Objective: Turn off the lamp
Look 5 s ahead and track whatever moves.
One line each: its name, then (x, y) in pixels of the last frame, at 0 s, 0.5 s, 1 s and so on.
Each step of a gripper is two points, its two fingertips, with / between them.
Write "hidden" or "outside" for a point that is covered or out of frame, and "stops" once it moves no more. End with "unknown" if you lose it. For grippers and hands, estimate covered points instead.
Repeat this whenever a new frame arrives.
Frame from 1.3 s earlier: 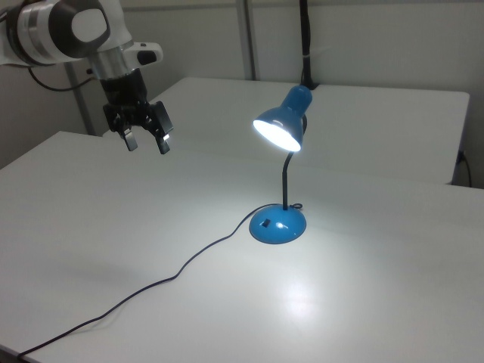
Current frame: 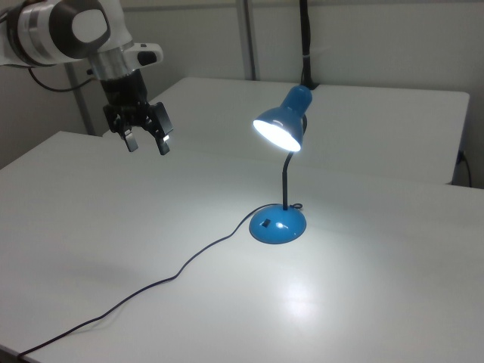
gripper: (166, 153)/(137, 150) (158, 157)/(149, 157) (154, 158)/(153, 158) (158, 162)/(158, 162) (182, 183)/(182, 183) (221, 200)/(220, 200) (243, 215)/(243, 215) (255, 221)/(255, 221) (263, 224)/(263, 224) stops

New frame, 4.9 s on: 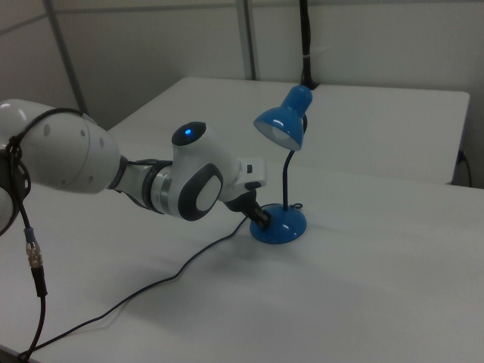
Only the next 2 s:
gripper: (266, 227)/(266, 227) (266, 227)/(266, 227) (231, 217)/(228, 215) (191, 199)/(186, 197) (178, 177)/(161, 175)

